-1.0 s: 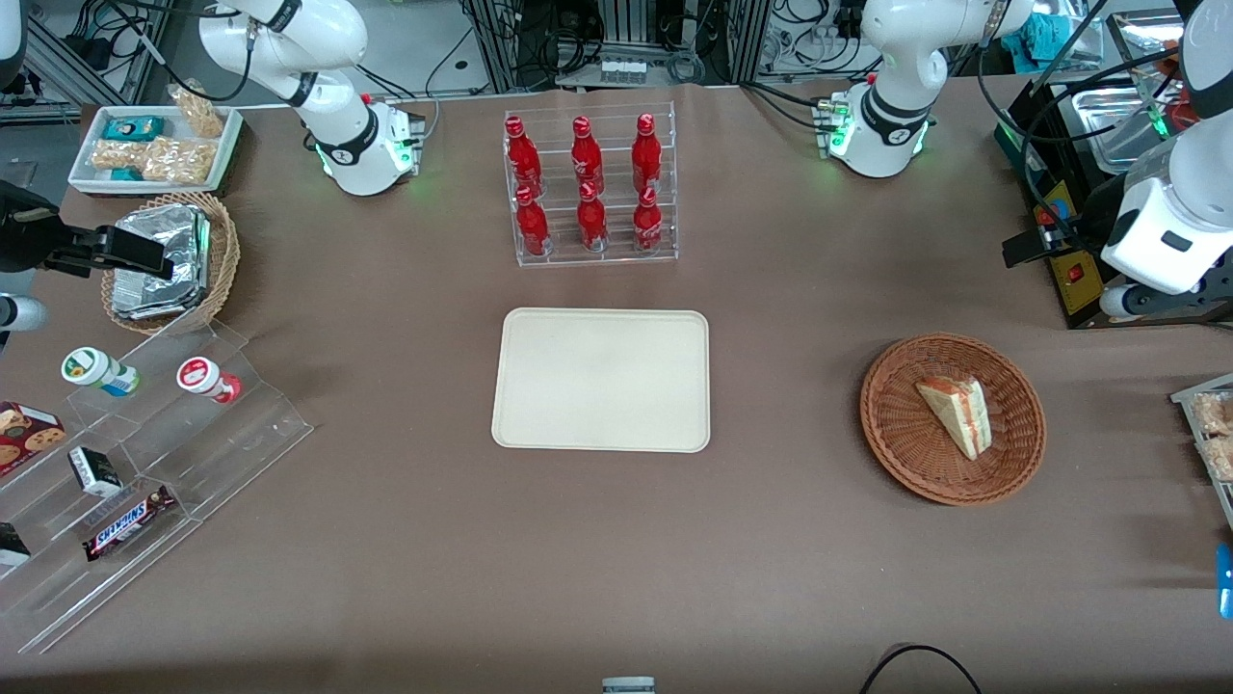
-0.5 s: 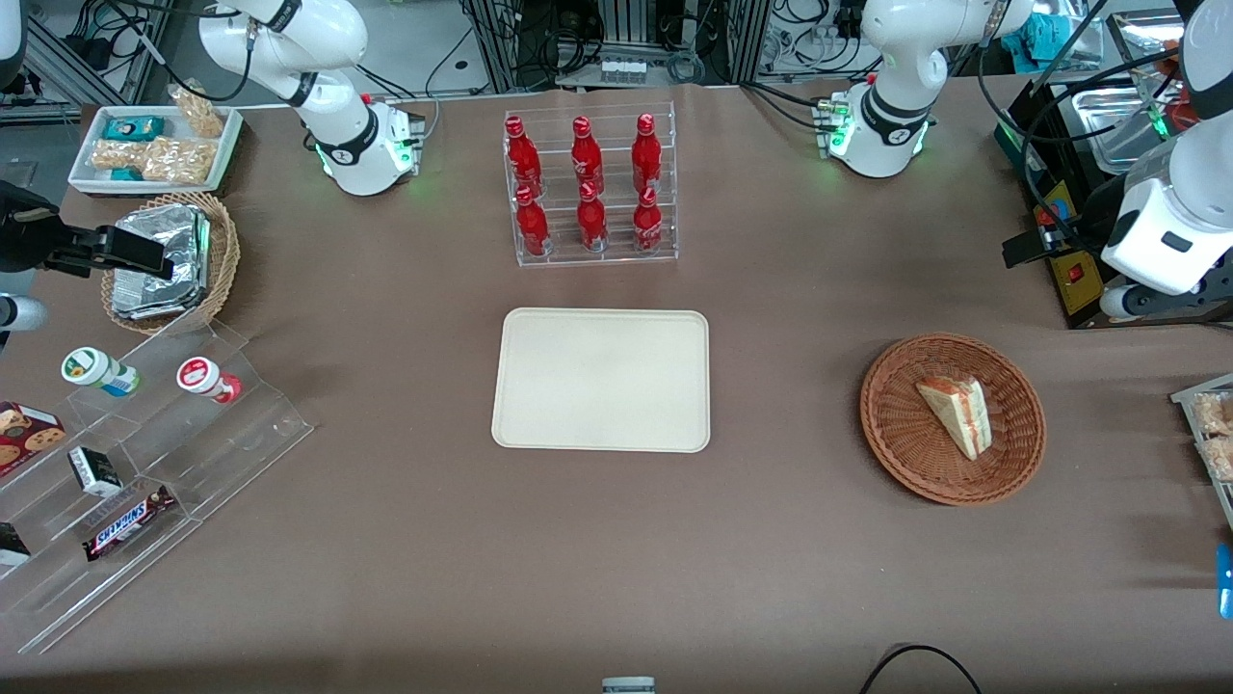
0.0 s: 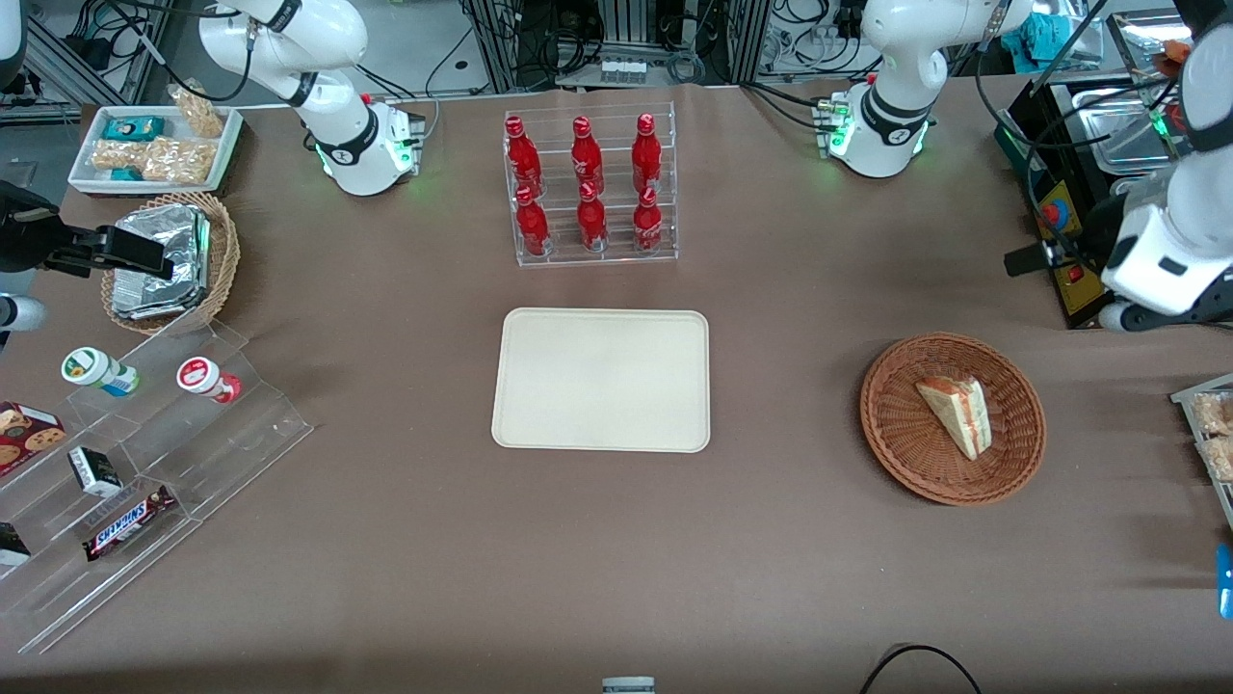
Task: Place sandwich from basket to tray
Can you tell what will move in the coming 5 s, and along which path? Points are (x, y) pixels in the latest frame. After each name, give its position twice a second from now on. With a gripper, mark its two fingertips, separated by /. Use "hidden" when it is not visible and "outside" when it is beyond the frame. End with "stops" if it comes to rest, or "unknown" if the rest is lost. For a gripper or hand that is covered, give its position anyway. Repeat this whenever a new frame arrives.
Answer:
triangular sandwich: (958, 413) (958, 413) (958, 413) (958, 413) (956, 414) (952, 416) (904, 385) (751, 359) (645, 350) (615, 344) (613, 343)
gripper: (1011, 266)/(1082, 247) (978, 336)/(1033, 316) (958, 367)/(1006, 345) (945, 401)/(988, 379) (937, 411)/(977, 389) (942, 408)/(957, 400) (899, 371)/(913, 366) (735, 338)/(745, 337) (628, 334)/(638, 333) (603, 322)/(624, 321) (589, 329)/(636, 325)

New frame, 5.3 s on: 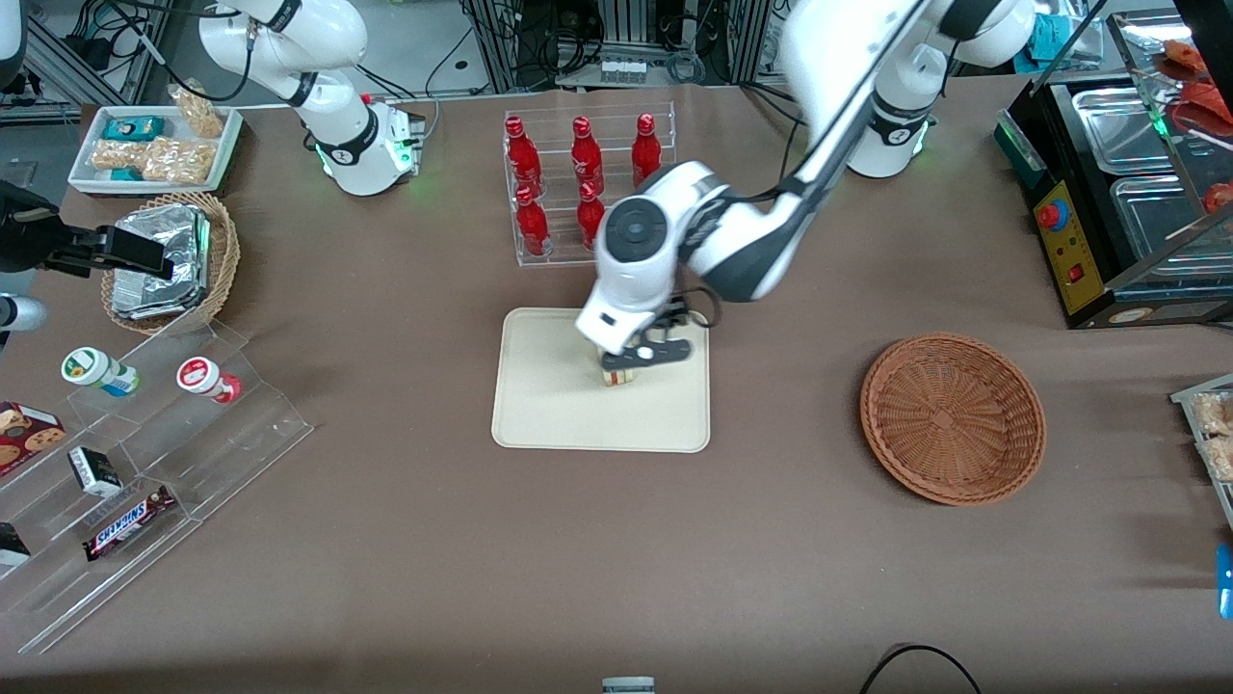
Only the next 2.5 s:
gripper: (607, 339)/(661, 331) (743, 332)/(806, 316) (954, 290)/(1024, 281) (1026, 267)/(1103, 260) (1019, 249)/(1096, 239) (1003, 255)/(1077, 240)

